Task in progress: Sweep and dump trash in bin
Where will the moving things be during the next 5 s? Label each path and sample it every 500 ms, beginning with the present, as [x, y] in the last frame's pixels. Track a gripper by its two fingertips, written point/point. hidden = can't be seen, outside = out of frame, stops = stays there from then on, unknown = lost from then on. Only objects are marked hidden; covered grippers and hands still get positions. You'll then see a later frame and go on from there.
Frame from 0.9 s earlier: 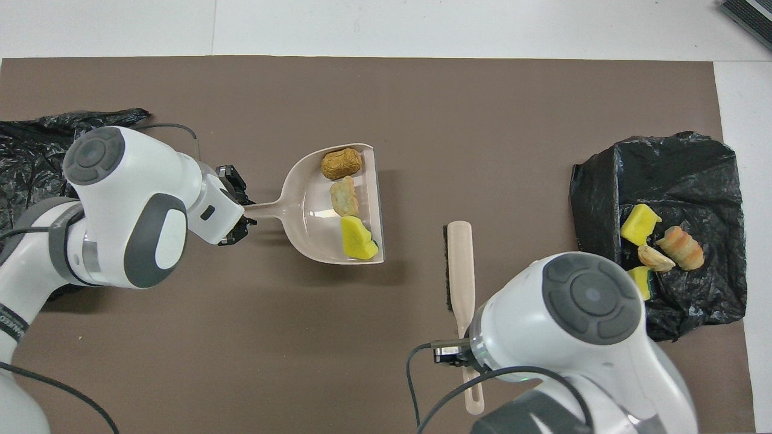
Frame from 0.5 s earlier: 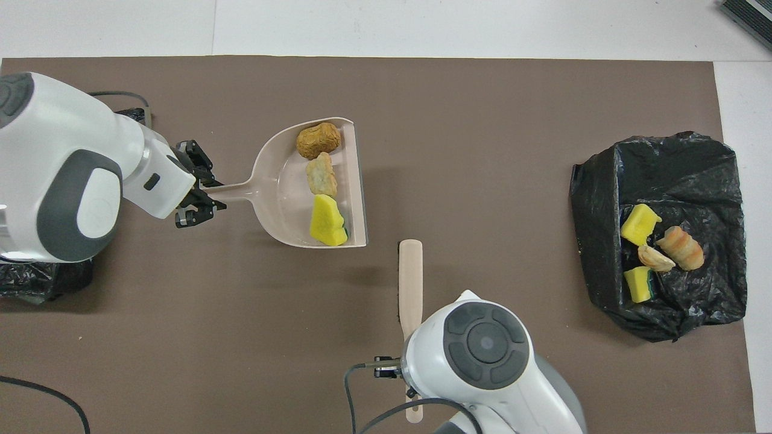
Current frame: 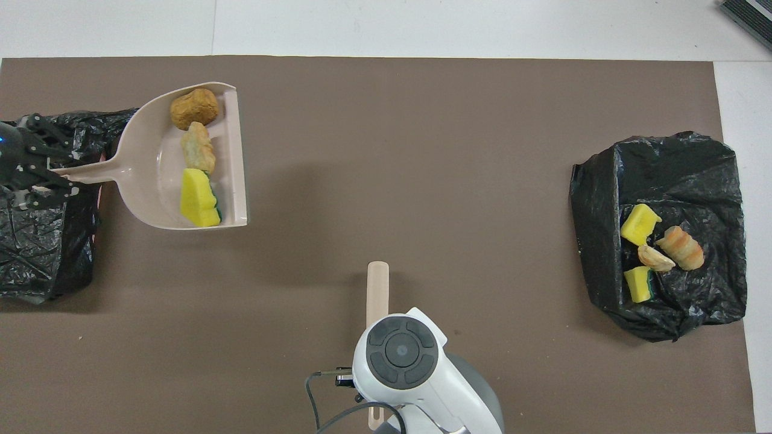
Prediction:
beige dustpan: [180, 158] [74, 179] [15, 191] [1, 157] hidden hidden [39, 171] [77, 166] [209, 165] [285, 168] [376, 177]
beige hand brush: [378, 339] [380, 346] [382, 349] [384, 352] stops
brown bread nugget: [195, 108] [85, 130] [17, 141] hidden [3, 154] [16, 141] hidden [16, 141] hidden [16, 141] [16, 141]
pale striped pastry piece: [199, 147] [89, 167] [19, 177] [8, 186] [38, 183] [39, 184] hidden [39, 184] hidden hidden [39, 184]
yellow-green sponge piece: [199, 199] [82, 216] [16, 218] [7, 218] [16, 219] [21, 216] hidden [21, 216] hidden hidden [21, 216]
robot's left gripper: [75, 187]/[75, 169] outside outside outside outside outside outside [35, 217]/[22, 202] [175, 233]/[158, 223] [289, 247]/[272, 241] [371, 238]/[355, 236]
robot's right gripper: [384, 382]/[370, 382] [388, 390]/[375, 390] [390, 389]/[376, 389] [398, 388]/[369, 388] [401, 373]/[351, 372] [445, 345]/[391, 338] [507, 299]/[452, 287] [551, 277]/[495, 263] [590, 259]/[530, 257] [628, 241]/[565, 242] [662, 229]/[598, 225]

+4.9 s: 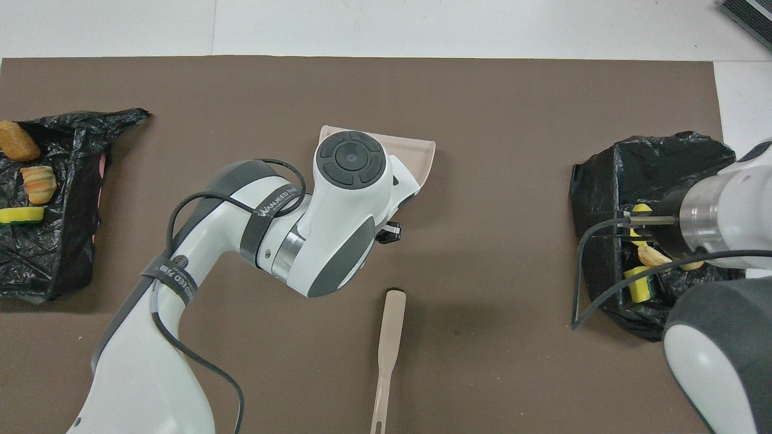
beige dustpan: [373, 176] [392, 186] stops
robot's left gripper: [367, 238]/[351, 235] [394, 242]/[379, 241] [406, 235]/[372, 237] [361, 191]/[312, 198] [256, 167]/[201, 168] [156, 170]/[100, 162] [105, 180]/[45, 170] [90, 192]/[25, 181] [85, 196]/[18, 188] [82, 200]/[15, 192] [81, 208]/[14, 200]
robot's right gripper: [656, 231]/[592, 228] [683, 199]/[618, 192] [706, 196]/[641, 187] [712, 197]/[647, 189] [734, 213]/[668, 207] [741, 223]/[674, 217] [744, 220]/[676, 216] [743, 220]/[675, 216] [742, 221]/[675, 216] [742, 221]/[674, 217] [740, 228]/[673, 224]

